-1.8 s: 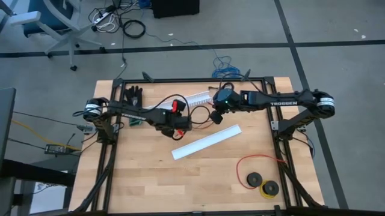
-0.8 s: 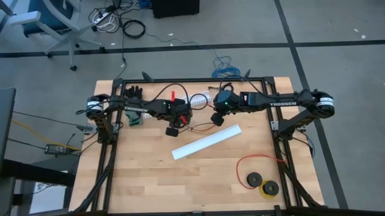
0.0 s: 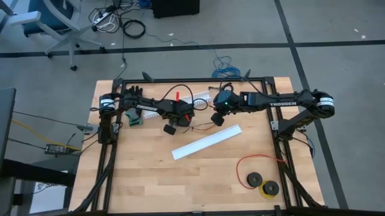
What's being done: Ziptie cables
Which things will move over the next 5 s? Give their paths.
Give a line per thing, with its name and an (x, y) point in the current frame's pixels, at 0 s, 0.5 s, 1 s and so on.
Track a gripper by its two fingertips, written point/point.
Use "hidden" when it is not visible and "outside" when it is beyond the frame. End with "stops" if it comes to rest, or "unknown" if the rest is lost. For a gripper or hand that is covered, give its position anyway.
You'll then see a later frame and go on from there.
thin cable bundle: (199, 129) (200, 128) (199, 121) (190, 109) (187, 102) (186, 103) (184, 105) (183, 106) stops
black zip tie: (197, 125) (196, 127) (200, 135) (195, 125) (194, 121) (192, 116) (190, 110) (190, 112) stops
black zip tie: hidden hidden (188, 137) (180, 126) (176, 120) (175, 119) stops
robot's left gripper: (179, 117)/(178, 119) (177, 119)/(177, 120) (169, 105)/(169, 106) (155, 96)/(155, 97) (153, 103)/(154, 104) (154, 106)/(154, 107) (152, 105)/(153, 111) (150, 101)/(152, 108) (154, 100)/(156, 107) (152, 96)/(152, 97) (148, 102)/(149, 103)
robot's right gripper: (214, 109)/(214, 109) (213, 110)/(213, 110) (207, 103)/(207, 103) (204, 90)/(204, 90) (198, 89)/(198, 89) (200, 95)/(200, 95) (199, 98)/(201, 95) (198, 96)/(200, 92) (204, 111)/(205, 108) (197, 122)/(198, 122) (204, 134)/(204, 134)

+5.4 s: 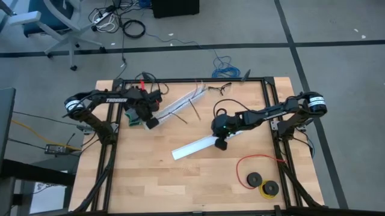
white duct cover strip: (206, 142) (206, 142) (206, 142) (206, 142) (206, 142) (206, 143) (206, 144) (206, 144) (207, 146) (212, 149) (215, 151)
black zip tie: (195, 109) (194, 103) (194, 96) (193, 91) stops
black zip tie: (179, 117) (178, 107) (177, 96) (176, 88) stops
robot's left gripper: (148, 120)/(148, 120) (176, 133)/(176, 133) (193, 121)/(193, 121) (184, 123)/(184, 123) (175, 133)/(175, 133) (172, 150)/(172, 150) (175, 156)/(175, 157) (176, 156)/(176, 156) (177, 155)/(177, 156) (179, 149)/(179, 150) (187, 148)/(187, 148)
robot's right gripper: (212, 136)/(212, 136) (214, 119)/(214, 119) (223, 123)/(223, 123) (229, 135)/(229, 135) (218, 141)/(218, 141) (203, 151)/(203, 151) (201, 155)/(199, 150) (204, 150)/(203, 146) (205, 149)/(205, 148) (212, 155)/(212, 155) (214, 152)/(214, 152)

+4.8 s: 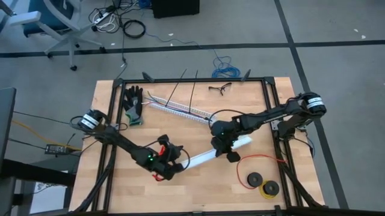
white duct cover strip: (216, 153) (214, 148) (213, 144) (214, 144) (214, 145) (216, 143) (219, 138) (219, 138) (219, 138) (217, 136) (215, 127)
robot's left gripper: (182, 146)/(182, 146) (191, 151)/(191, 152) (190, 152)/(190, 152) (194, 156)/(194, 156) (195, 153)/(195, 153) (194, 154)/(194, 154) (193, 149)/(193, 150) (189, 141)/(189, 141) (181, 142)/(181, 142) (176, 144)/(177, 145) (176, 144)/(176, 144)
robot's right gripper: (215, 156)/(215, 156) (211, 142)/(211, 142) (215, 143)/(215, 143) (215, 149)/(215, 149) (216, 150)/(214, 147) (216, 148)/(216, 148) (216, 140)/(216, 140) (217, 132)/(217, 132) (222, 140)/(221, 138) (220, 141)/(220, 140) (218, 132)/(218, 132)

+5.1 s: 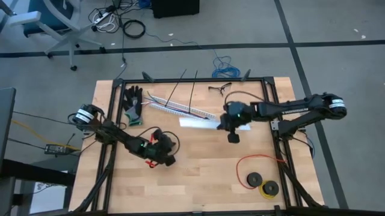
white duct cover strip: (215, 124) (209, 119) (204, 115) (203, 114) stops
robot's left gripper: (176, 143)/(176, 144) (178, 139)/(178, 140) (177, 136)/(177, 136) (178, 141)/(178, 141) (178, 138)/(178, 138) (178, 130)/(178, 131) (175, 123)/(175, 123) (175, 120)/(175, 121) (177, 122)/(177, 122) (177, 126)/(177, 126) (178, 125)/(178, 125)
robot's right gripper: (217, 129)/(217, 129) (210, 120)/(210, 120) (204, 114)/(204, 114) (202, 112)/(202, 109) (201, 111)/(200, 107) (201, 106)/(201, 101) (221, 106)/(222, 101) (240, 126)/(242, 123) (237, 124)/(239, 120) (233, 126)/(234, 123) (229, 124)/(230, 120)

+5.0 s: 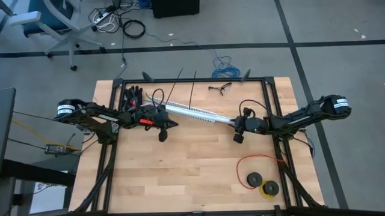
white duct cover strip: (200, 114) (197, 106) (193, 115) (206, 140) (207, 141) (208, 134) stops
robot's left gripper: (178, 125)/(178, 125) (178, 124)/(178, 124) (177, 120)/(177, 120) (168, 122)/(168, 122) stops
robot's right gripper: (228, 124)/(229, 120) (223, 123)/(223, 123) (228, 137)/(228, 137) (236, 148)/(236, 148) (239, 148)/(239, 148) (238, 147)/(239, 144) (238, 140)/(239, 136) (217, 116)/(219, 111) (202, 119)/(203, 115) (198, 120)/(199, 116) (199, 126)/(202, 116)

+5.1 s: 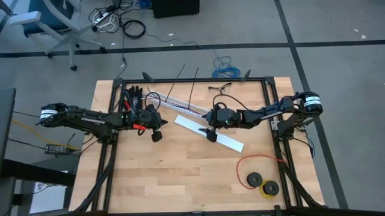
robot's right gripper: (199, 129)/(201, 117) (195, 130)/(197, 118) (184, 132)/(187, 120) (180, 128)/(182, 116) (176, 127)/(179, 116) (178, 126)/(182, 115) (182, 126)/(185, 117) (182, 127)/(185, 120) (183, 127)/(185, 120) (183, 129)/(185, 122) (186, 131)/(188, 124)

